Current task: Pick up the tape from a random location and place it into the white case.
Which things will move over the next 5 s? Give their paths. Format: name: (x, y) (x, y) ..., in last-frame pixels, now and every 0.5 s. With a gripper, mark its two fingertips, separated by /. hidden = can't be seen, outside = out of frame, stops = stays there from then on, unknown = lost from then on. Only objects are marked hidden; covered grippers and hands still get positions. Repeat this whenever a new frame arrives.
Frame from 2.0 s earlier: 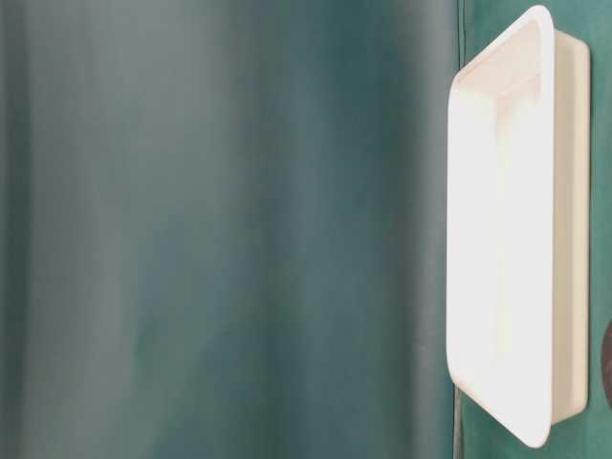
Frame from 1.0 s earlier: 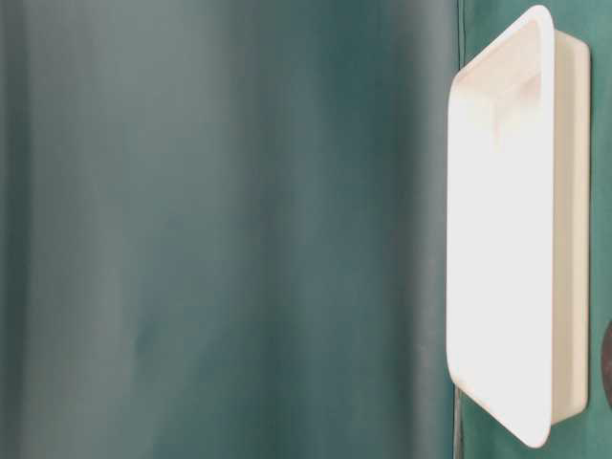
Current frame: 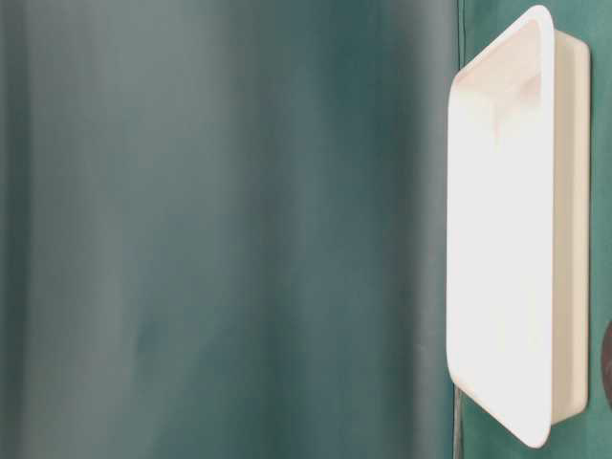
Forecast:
robot's left gripper: outside outside (145, 322)/(94, 380) (112, 138)/(52, 128) (121, 49)/(67, 5) (226, 62)/(211, 27) (293, 89)/(301, 67) (292, 89)/(299, 67) (290, 86)/(297, 63) (370, 55)/(407, 22) (498, 65)/(578, 29)

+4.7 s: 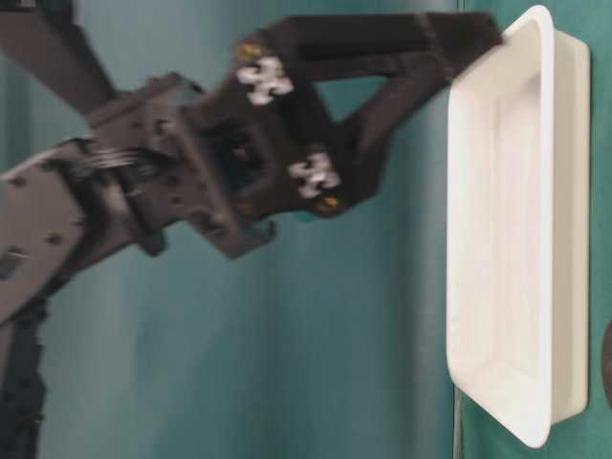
red tape roll: hidden hidden hidden hidden hidden hidden hidden (341, 121) (200, 121) (199, 122) (202, 133)
robot's left gripper: (424, 45)/(482, 7) (553, 68)/outside outside outside outside outside (508, 93)/(525, 87) (318, 104)/(322, 101) (182, 109)/(175, 106) (180, 109)/(173, 107) (179, 112)/(172, 110)

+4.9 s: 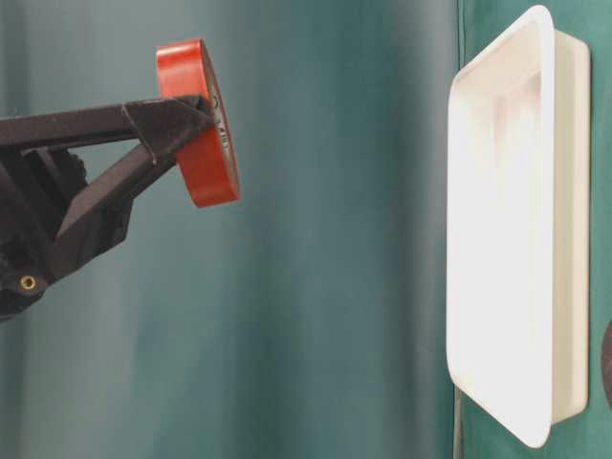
red tape roll: (198, 122) (217, 168) (236, 214) (245, 225) (251, 226) (256, 226) (261, 227) (344, 231) (445, 239) (487, 243) (521, 237)
robot's left gripper: (179, 111)/(172, 109) (207, 138)/(204, 134) (227, 204)/(225, 198) (233, 210)/(232, 204) (241, 213)/(240, 207) (242, 213)/(241, 208) (243, 213)/(242, 208) (342, 209)/(345, 203) (459, 217)/(467, 210) (457, 234)/(480, 215) (454, 244)/(488, 219)

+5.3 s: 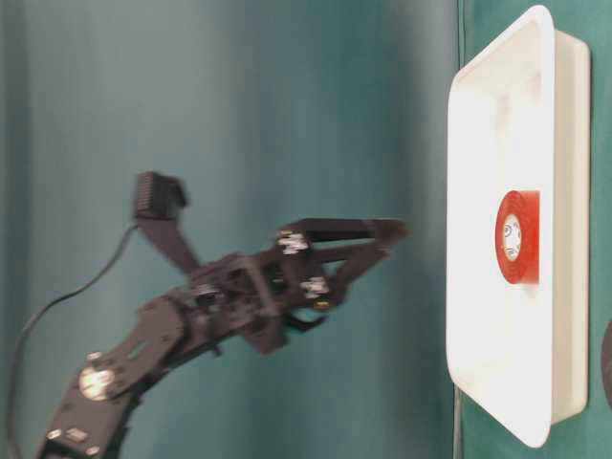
robot's left gripper: (373, 243)/(394, 217) (347, 236)/(364, 212) (359, 226)/(382, 216) (244, 355)/(241, 376) outside outside outside stops
robot's right gripper: outside outside outside outside outside outside outside outside outside (221, 28)/(238, 101) (213, 287)/(232, 295)

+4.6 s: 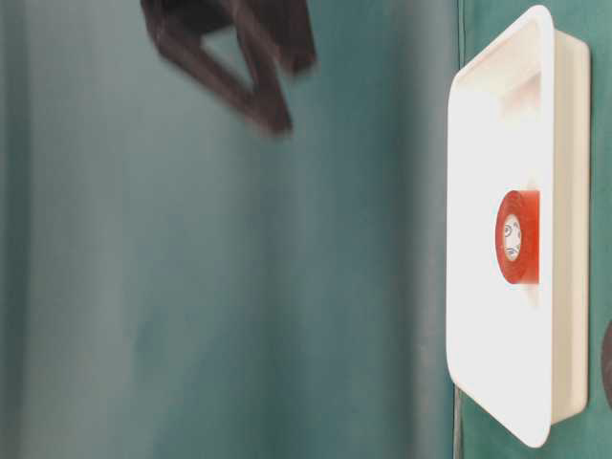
robot's right gripper: (219, 91)/(237, 148) (209, 305)/(228, 309) (299, 292)/(301, 293) (434, 267)/(399, 267) (440, 261)/(399, 264) (440, 260)/(399, 264) (439, 262)/(398, 265) (567, 298)/(490, 290) outside/(570, 291) outside outside

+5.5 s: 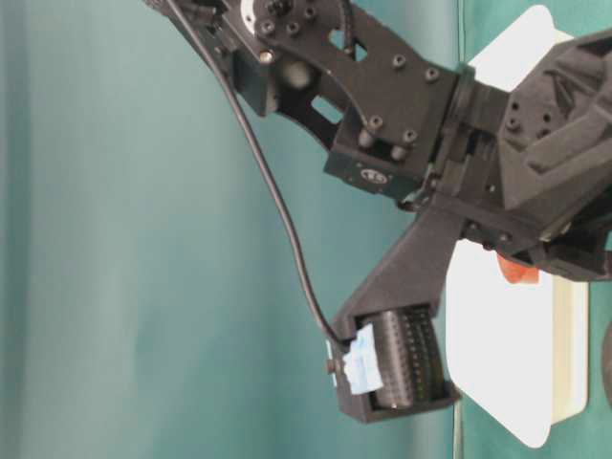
blue tape roll: hidden hidden (578, 224) (452, 204) (326, 185) (305, 182) (303, 188) (303, 191) (304, 192) (304, 194) (294, 145)
robot's right gripper: outside outside (494, 271)/(470, 268) (270, 216)/(269, 218) (244, 214)/(246, 217) (244, 214)/(245, 217) (243, 217)/(243, 219) (244, 240)/(241, 233) (240, 230)/(237, 217) (258, 216)/(255, 203) (260, 146)/(256, 135)

